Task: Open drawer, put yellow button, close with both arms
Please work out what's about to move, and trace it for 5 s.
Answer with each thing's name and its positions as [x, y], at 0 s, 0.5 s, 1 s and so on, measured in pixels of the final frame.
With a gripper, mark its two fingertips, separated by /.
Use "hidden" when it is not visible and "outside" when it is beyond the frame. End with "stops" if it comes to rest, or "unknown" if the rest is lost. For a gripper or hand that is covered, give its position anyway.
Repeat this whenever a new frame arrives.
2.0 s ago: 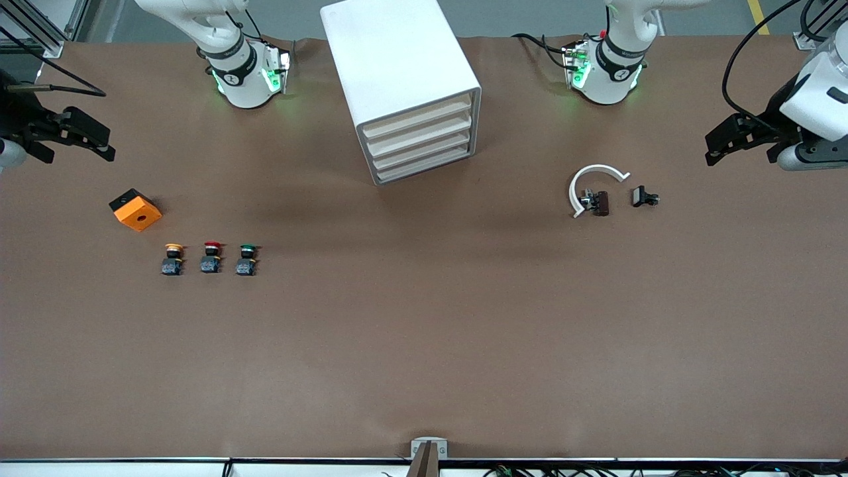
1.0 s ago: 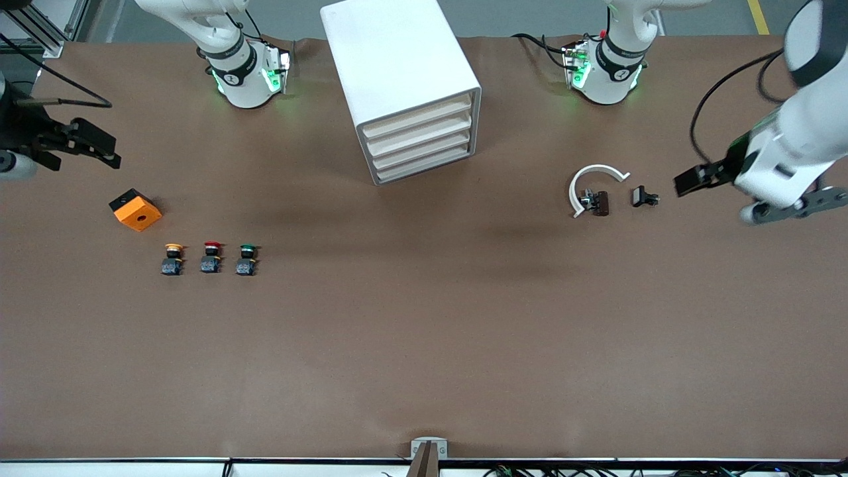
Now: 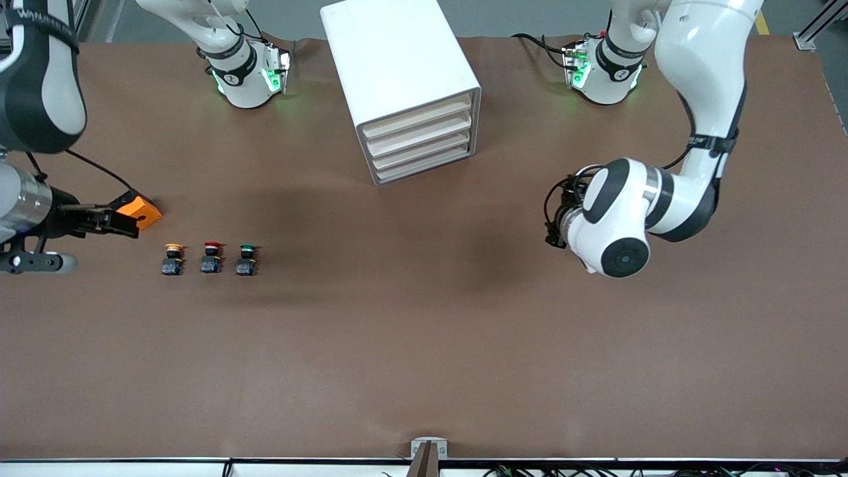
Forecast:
yellow button: [172, 260] [172, 260] [172, 260] [172, 260] [172, 260] [172, 260] [172, 258] [172, 239] [172, 221] [218, 190] [322, 142]
white drawer: [405, 77] [405, 77] [405, 77] [405, 77] [405, 77] [405, 77] [406, 79] [413, 97] [419, 114] [423, 126] [425, 129]
robot's left gripper: [549, 222]/[562, 186] [516, 209]/[522, 172] [471, 177]/[475, 144] [446, 168]/[446, 139] [427, 146]/[424, 123] [419, 126]/[416, 107] [419, 119]/[417, 111] [419, 119]/[418, 115] [433, 150]/[432, 145] [439, 170]/[438, 165] [455, 205]/[453, 177]
robot's right gripper: [85, 232]/[134, 233] [104, 257]/[146, 259] [126, 265]/[164, 263] [146, 271]/[181, 269] [151, 272]/[183, 271] [157, 271]/[178, 270] [165, 270]/[179, 269] [148, 268]/[163, 267] [137, 255]/[155, 253] [196, 201]/[217, 204] [304, 148]/[322, 157]

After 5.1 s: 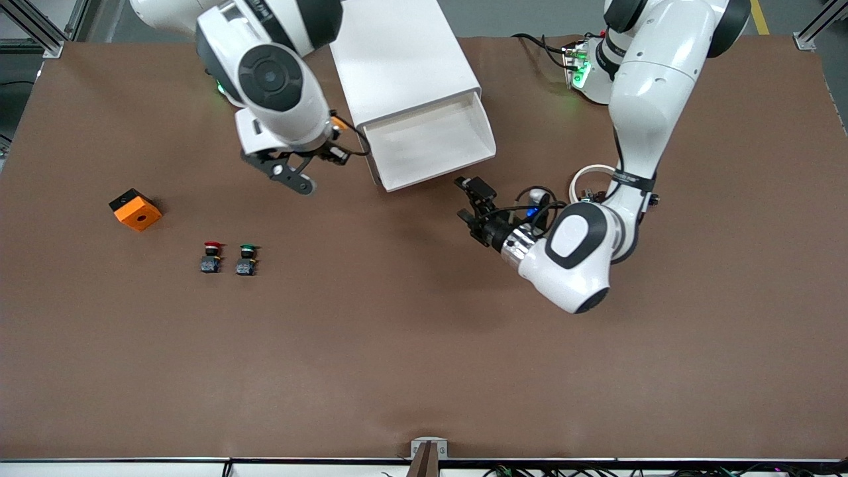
yellow button: [333, 136] [383, 142] [427, 147] [432, 148] [431, 148] [431, 148] [431, 148] [424, 137] hidden hidden hidden
white drawer: [425, 130] [425, 130] [425, 130] [425, 130] [425, 130] [425, 130] [425, 130] [420, 118] [407, 80] stops
robot's left gripper: [459, 210]/[457, 181] [492, 244]/[495, 209] [517, 263]/[525, 224] [514, 269]/[529, 231] [485, 264]/[511, 233] [447, 234]/[479, 214] [434, 193]/[468, 178] [419, 175]/[454, 163] [403, 147]/[437, 137] [399, 137]/[433, 126] [420, 172]/[454, 157]
robot's right gripper: [314, 145]/[331, 155] [381, 142]/[393, 156] [412, 147]/[421, 161] [417, 146]/[426, 160] [412, 137]/[431, 168] [347, 116]/[379, 147] [225, 144]/[272, 161] [108, 171]/[158, 176] [83, 176]/[133, 177] [64, 170]/[117, 171] [63, 169]/[117, 171]

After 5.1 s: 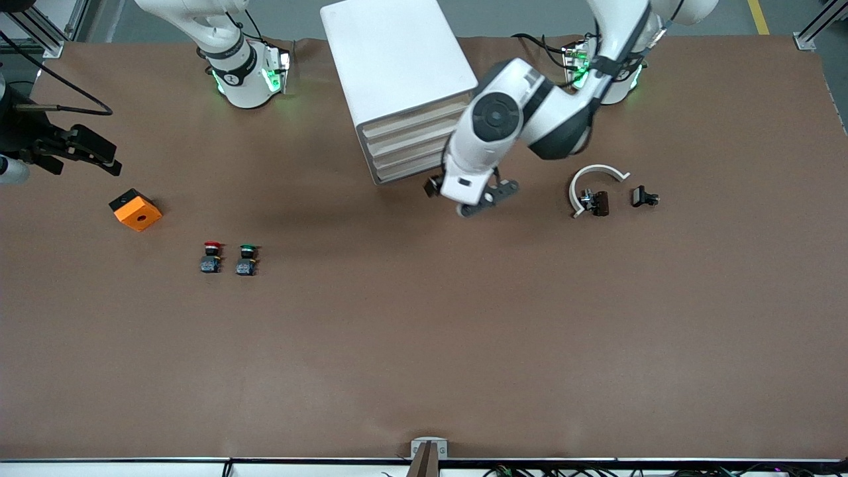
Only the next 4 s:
robot's left gripper: [436, 191]/[470, 175] [503, 241]/[539, 221] [594, 253]/[635, 235] [671, 239]/[717, 225] [729, 200]/[783, 194] [726, 175]/[780, 170] [700, 154]/[755, 152] [696, 149]/[750, 147] [687, 150]/[742, 148]

